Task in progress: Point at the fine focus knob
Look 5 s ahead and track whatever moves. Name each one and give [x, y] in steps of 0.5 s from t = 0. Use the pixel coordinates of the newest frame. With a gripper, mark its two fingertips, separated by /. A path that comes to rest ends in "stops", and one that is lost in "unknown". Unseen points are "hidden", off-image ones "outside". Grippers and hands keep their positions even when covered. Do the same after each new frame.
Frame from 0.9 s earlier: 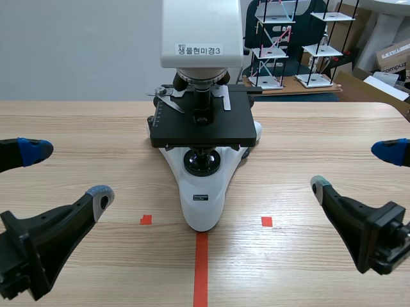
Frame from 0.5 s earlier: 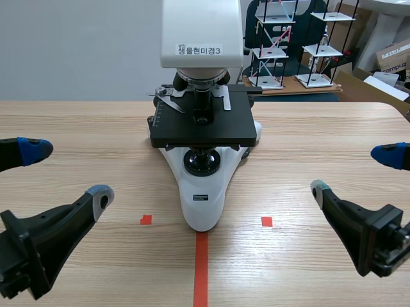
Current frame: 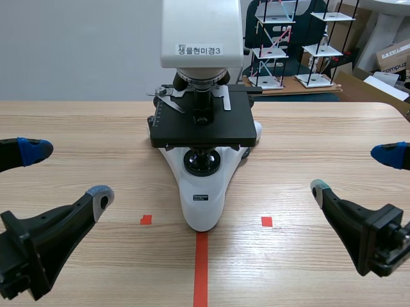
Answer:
robot's left gripper: [14, 172]/[72, 195] [16, 174]/[73, 200] [7, 166]/[67, 185] [4, 170]/[65, 188] [12, 173]/[71, 199] stops
robot's right gripper: [321, 180]/[377, 149] [321, 180]/[377, 149] [321, 180]/[377, 149] [340, 173]/[361, 161] [356, 148]/[356, 148] [331, 117]/[332, 117] [313, 95]/[313, 95] [303, 95]/[303, 94] stops

